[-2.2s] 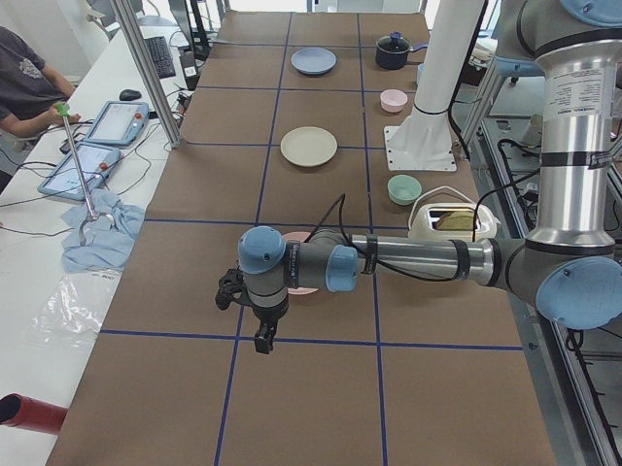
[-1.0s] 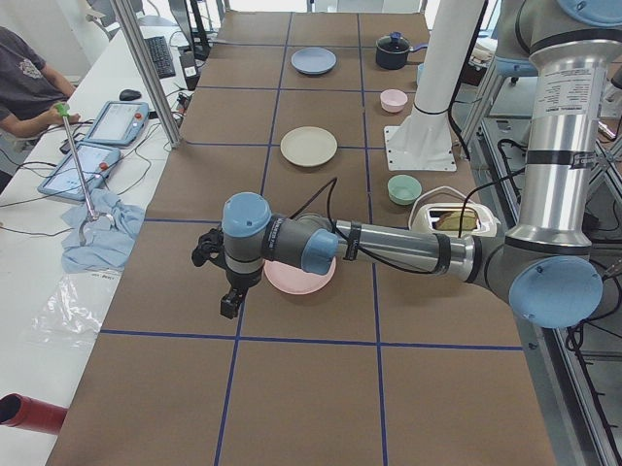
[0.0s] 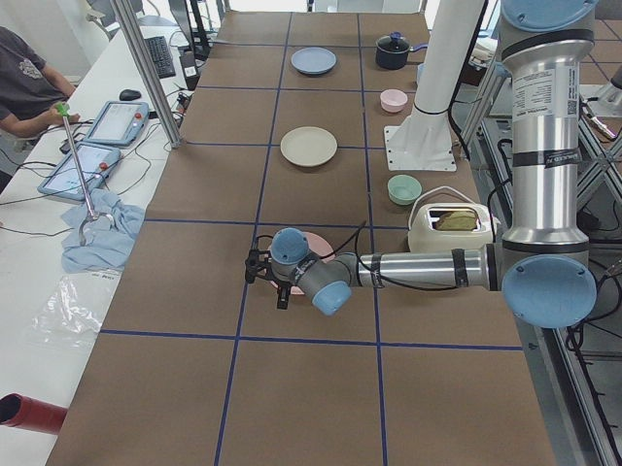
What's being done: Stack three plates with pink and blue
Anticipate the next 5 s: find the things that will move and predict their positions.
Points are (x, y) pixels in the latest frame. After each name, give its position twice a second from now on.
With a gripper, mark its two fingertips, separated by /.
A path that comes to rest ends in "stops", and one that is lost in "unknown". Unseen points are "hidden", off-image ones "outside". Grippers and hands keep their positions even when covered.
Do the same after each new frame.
pink plate: (300, 262) (300, 262) (300, 262) (300, 262) (301, 258) (302, 255) (300, 243) (285, 202) (277, 178) (279, 171) (280, 164)
robot's left gripper: (283, 301)/(287, 272) (296, 302)/(299, 277) (298, 294)/(299, 290) (298, 295)/(299, 289) (299, 295)/(300, 287) (299, 291)/(300, 290) (295, 275)/(295, 274) (283, 227)/(283, 226) (279, 193)/(279, 192) (283, 183)/(283, 182) (283, 183)/(283, 182)
robot's right gripper: (310, 11)/(309, 5) (310, 12)/(309, 7) (309, 13)/(309, 7) (310, 14)/(309, 8) (310, 14)/(309, 9) (310, 15)/(309, 9) (308, 18)/(307, 13) (302, 31)/(300, 24) (303, 47)/(303, 41) (309, 51)/(309, 45) (311, 52)/(311, 49)

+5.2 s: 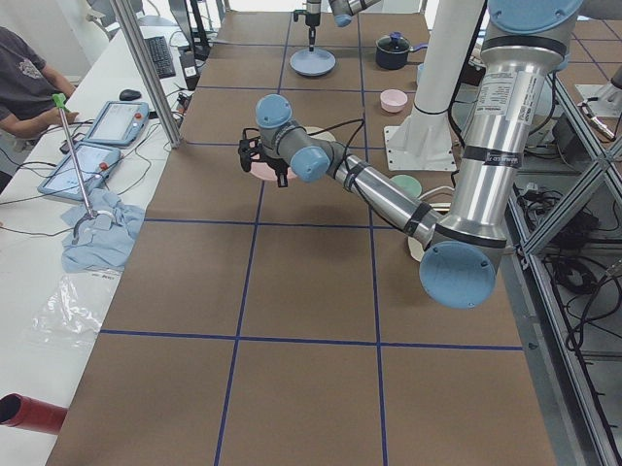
pink plate: (280, 161) (290, 152) (299, 143) (304, 141) (306, 143) stops
blue plate: (312, 62) (307, 52) (302, 41) (296, 43) (289, 49) (282, 56) (293, 88) (305, 117) (314, 137) (311, 140) (308, 143)
robot's left gripper: (283, 182)/(283, 181) (292, 166)/(292, 165) (304, 155)/(304, 154) (317, 157)/(316, 156) (318, 161)/(316, 152) (302, 162)/(298, 142) (294, 176)/(294, 155) (285, 202)/(289, 180) (272, 228)/(280, 205) (271, 235)/(279, 212) (271, 236)/(279, 213)
robot's right gripper: (311, 51)/(311, 50) (309, 42)/(309, 42) (302, 30)/(302, 30) (297, 28)/(297, 28) (295, 28)/(295, 28) (284, 43)/(285, 43) (293, 79)/(293, 79) (313, 110)/(313, 109) (314, 122)/(314, 122) (307, 119)/(307, 119) (307, 120)/(307, 117)

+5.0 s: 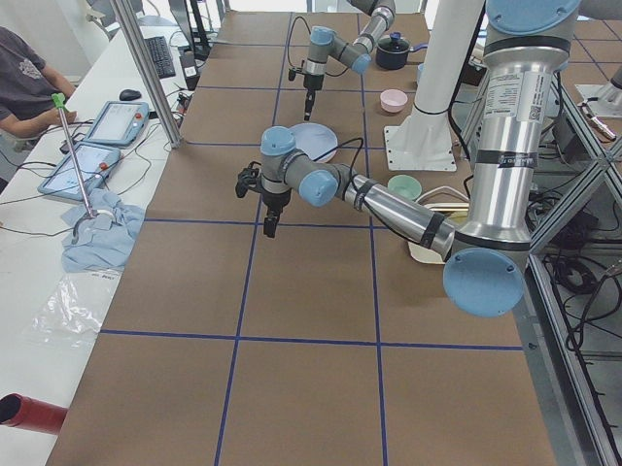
robot's left gripper: (271, 236)/(279, 213) (260, 244)/(270, 221) (249, 285)/(265, 260) (254, 332)/(271, 301) (262, 341)/(277, 308) (270, 350)/(283, 316) (274, 350)/(286, 315) stops
robot's right gripper: (306, 120)/(307, 116) (294, 96)/(298, 88) (294, 64)/(293, 54) (300, 34)/(296, 25) (305, 26)/(302, 17) (309, 18)/(309, 9) (311, 7)/(313, 1) stops

